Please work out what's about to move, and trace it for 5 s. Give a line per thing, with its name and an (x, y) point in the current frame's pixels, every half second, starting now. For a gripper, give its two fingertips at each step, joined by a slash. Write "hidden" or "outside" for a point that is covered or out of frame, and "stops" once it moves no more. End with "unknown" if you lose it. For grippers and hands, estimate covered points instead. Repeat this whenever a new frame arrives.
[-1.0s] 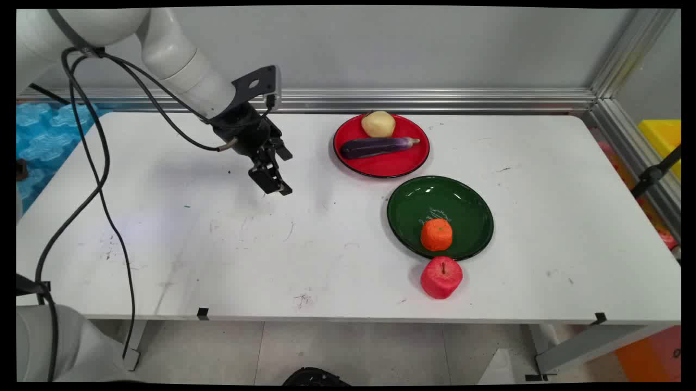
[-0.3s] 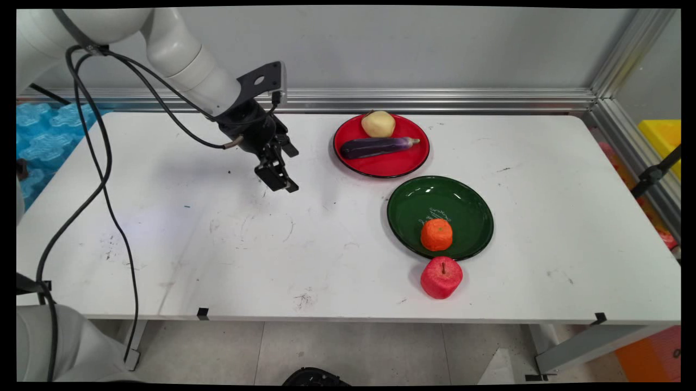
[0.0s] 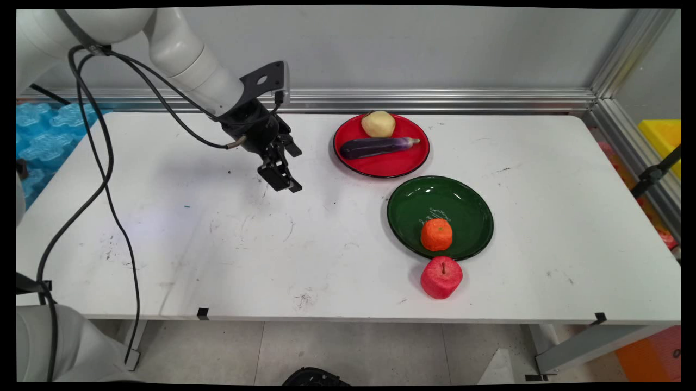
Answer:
robot gripper: (299, 189)/(299, 153) (302, 188)/(302, 152) (305, 188)/(305, 152) (311, 188)/(310, 151) (322, 190)/(322, 153) (344, 192)/(340, 154) (361, 186)/(356, 149) (365, 172)/(359, 136) (369, 159)/(364, 125) (378, 153)/(373, 123) (381, 153)/(376, 124)

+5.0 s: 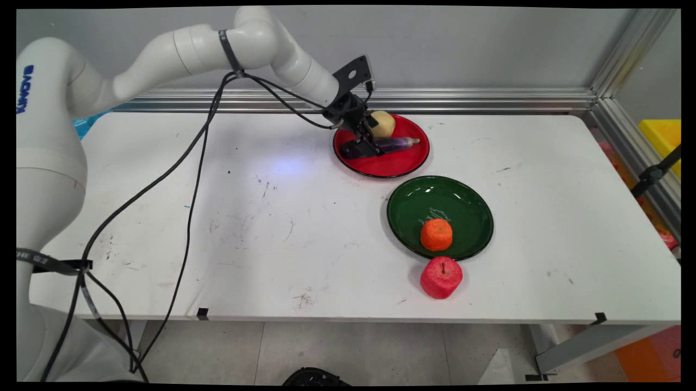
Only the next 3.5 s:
purple eggplant: (376, 147) (376, 147) (379, 147) (381, 148) (375, 155) (368, 163) (342, 171) (325, 176)
robot gripper: (381, 153)/(376, 124) (378, 155)/(374, 129) (378, 153)/(375, 137) (380, 152)/(378, 139) (372, 160)/(371, 146) (365, 167)/(364, 152) (338, 176)/(338, 160) (322, 180)/(322, 165)

